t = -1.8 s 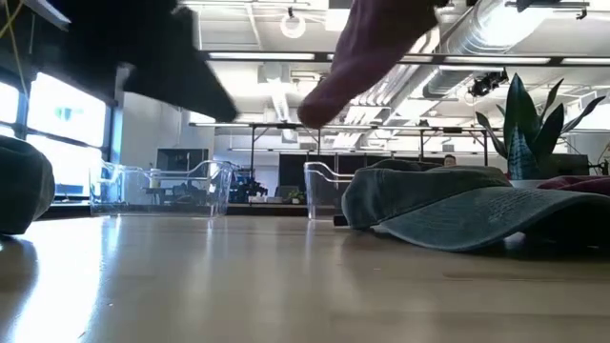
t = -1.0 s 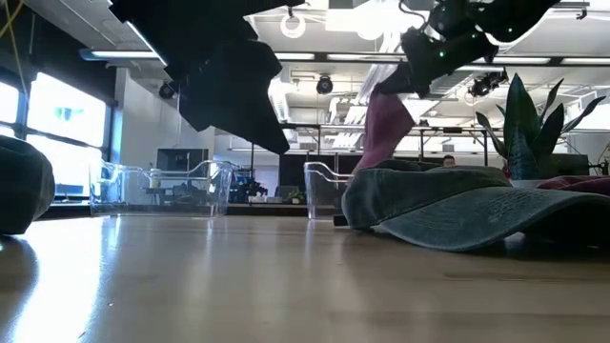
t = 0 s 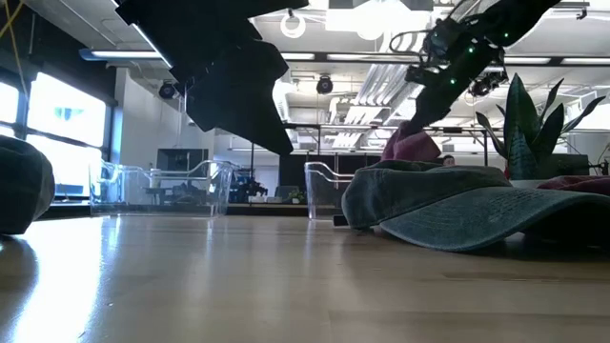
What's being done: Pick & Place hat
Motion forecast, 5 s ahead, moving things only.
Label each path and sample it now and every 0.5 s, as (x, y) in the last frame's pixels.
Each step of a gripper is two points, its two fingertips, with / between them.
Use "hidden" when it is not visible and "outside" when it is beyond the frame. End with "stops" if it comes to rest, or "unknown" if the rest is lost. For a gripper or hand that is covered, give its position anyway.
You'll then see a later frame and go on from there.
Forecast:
grey-green baseball cap: (462, 205) (462, 205) (462, 205) (462, 205) (462, 205) (462, 205) (462, 205) (401, 169) (339, 133) (390, 171) (395, 181)
robot's left gripper: (283, 138)/(291, 148) (285, 141)/(293, 152) (288, 140)/(296, 150) (288, 141)/(296, 151) (289, 142)/(298, 151) (341, 161)/(356, 166) (354, 164)/(368, 168) (328, 174)/(339, 181) (219, 114)/(229, 124) (269, 112)/(279, 120) (308, 126)/(321, 133)
robot's right gripper: (404, 133)/(406, 131) (404, 120)/(406, 120) (408, 160)/(408, 160) (411, 153)/(411, 151) (413, 114)/(415, 113) (473, 126)/(468, 126) (432, 162)/(420, 157) (404, 178)/(397, 178) (351, 77)/(350, 76) (483, 186)/(458, 187) (532, 104)/(481, 122)

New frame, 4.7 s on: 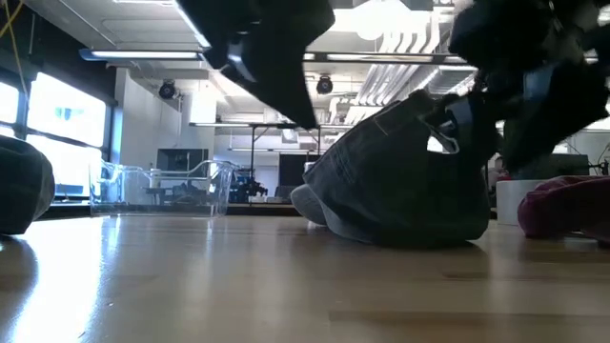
grey-green baseball cap: (400, 179) (391, 183) (393, 203) (393, 203) (391, 207) (392, 205) (391, 204) (391, 203) (393, 200) (397, 203) (404, 201)
robot's left gripper: (302, 116)/(314, 123) (271, 134)/(283, 142) (294, 132)/(307, 139) (397, 153)/(409, 152) (334, 189)/(334, 190) (449, 166)/(449, 167) (405, 210)/(411, 233) (375, 229)/(376, 234) (416, 180)/(416, 181) (430, 176)/(433, 179) (405, 203)/(411, 229)
robot's right gripper: (505, 167)/(465, 174) (421, 104)/(406, 112) (387, 162)/(387, 162) (432, 195)/(432, 195) (468, 208)/(467, 208) (491, 179)/(486, 179) (512, 193)/(476, 186) (503, 222)/(466, 202) (482, 225)/(452, 199) (480, 224)/(476, 221) (484, 223)/(483, 222)

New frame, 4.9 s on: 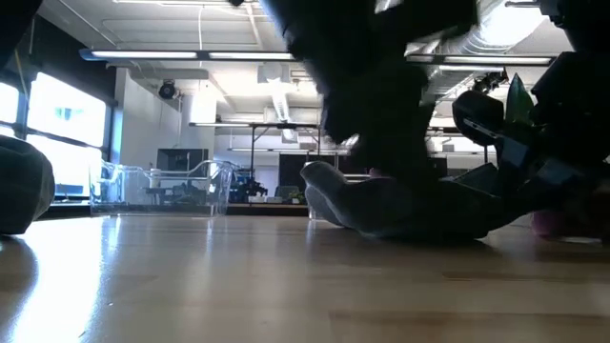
grey-green baseball cap: (400, 205) (419, 188) (421, 186) (421, 181) (426, 185) (437, 197) (426, 197) (397, 191) (392, 194) (390, 202) (382, 205)
robot's left gripper: (428, 187)/(439, 209) (388, 215)/(389, 228) (354, 219)/(354, 221) (392, 148)/(393, 150) (445, 125)/(467, 125) (474, 156)/(491, 157) (397, 253)/(399, 255) (337, 197)/(337, 199) (330, 174)/(332, 181) (405, 151)/(413, 160) (392, 251)/(397, 261)
robot's right gripper: (484, 226)/(483, 225) (491, 174)/(489, 173) (505, 165)/(504, 164) (509, 155)/(509, 155) (503, 152)/(502, 152) (506, 160)/(505, 159) (523, 164)/(522, 163) (493, 178)/(491, 177) (494, 181)/(475, 174) (525, 174)/(470, 163) (528, 190)/(474, 176)

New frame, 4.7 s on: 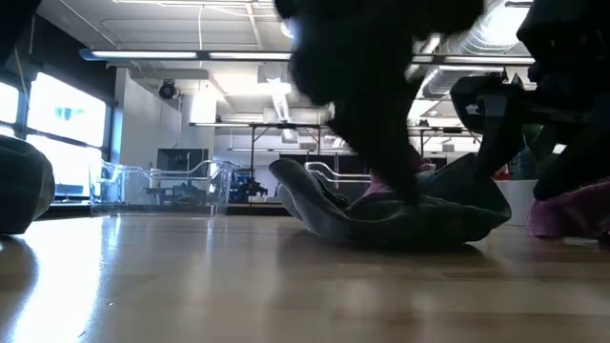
grey-green baseball cap: (389, 206) (378, 205) (367, 204) (356, 203) (347, 204) (337, 204) (328, 203) (318, 203) (316, 203) (327, 204) (330, 205)
robot's left gripper: (405, 193)/(411, 204) (394, 259)/(397, 265) (366, 174)/(366, 174) (394, 183)/(394, 183) (434, 169)/(435, 168) (361, 201)/(362, 200) (364, 190)/(374, 193) (304, 203)/(315, 215) (291, 164)/(302, 176) (397, 206)/(405, 211) (384, 204)/(390, 207)
robot's right gripper: (536, 195)/(479, 180) (556, 188)/(488, 176) (518, 192)/(475, 186) (423, 202)/(422, 202) (417, 204)/(416, 204) (487, 179)/(469, 177) (504, 194)/(462, 187) (454, 229)/(453, 229) (446, 190)/(445, 190) (487, 189)/(486, 189) (509, 153)/(507, 153)

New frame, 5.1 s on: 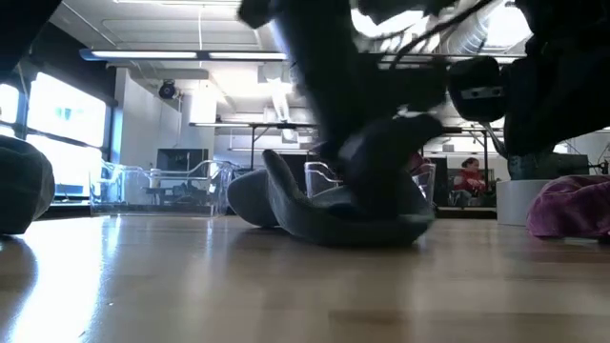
grey-green baseball cap: (330, 205) (358, 206) (355, 207) (348, 207) (341, 208) (355, 209) (347, 207) (348, 207) (349, 197) (307, 121) (263, 91)
robot's left gripper: (395, 232)/(401, 236) (371, 181)/(375, 186) (279, 228)/(279, 235) (307, 167)/(310, 172) (356, 235)/(361, 239) (378, 231)/(381, 237) (374, 171)/(377, 176) (355, 180)/(358, 183) (292, 112)/(293, 113) (165, 124)/(165, 129) (166, 194)/(166, 199)
robot's right gripper: (512, 150)/(512, 150) (475, 153)/(474, 153) (424, 241)/(424, 241) (435, 198)/(435, 198) (430, 221)/(430, 221) (492, 240)/(492, 240) (488, 185)/(469, 181) (459, 209)/(423, 188) (406, 247)/(388, 233) (337, 82)/(335, 82) (264, 26)/(264, 28)

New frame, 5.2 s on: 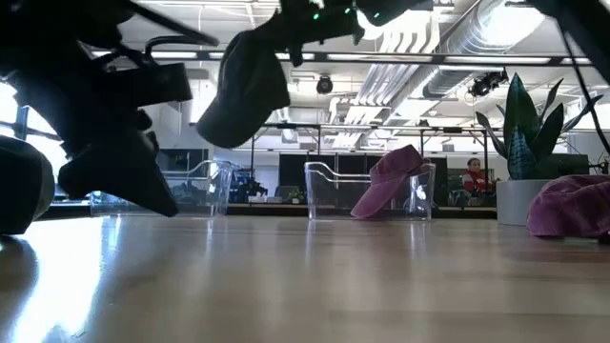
grey-green baseball cap: (245, 91) (218, 118) (227, 131) (227, 139) (220, 142) (214, 148) (223, 132) (208, 152) (197, 169) stops
robot's left gripper: (176, 206)/(177, 210) (189, 214)/(189, 219) (114, 165)/(111, 169) (110, 42)/(111, 41) outside outside outside outside outside outside (151, 17)/(153, 14)
robot's right gripper: (248, 36)/(248, 38) (231, 71)/(232, 74) (234, 84)/(235, 87) (235, 93)/(237, 95) (227, 93)/(228, 96) (229, 91)/(231, 100) (239, 61)/(239, 80) (231, 57)/(231, 77) (252, 42)/(250, 69) (310, 77)/(304, 97) (430, 133)/(408, 143)

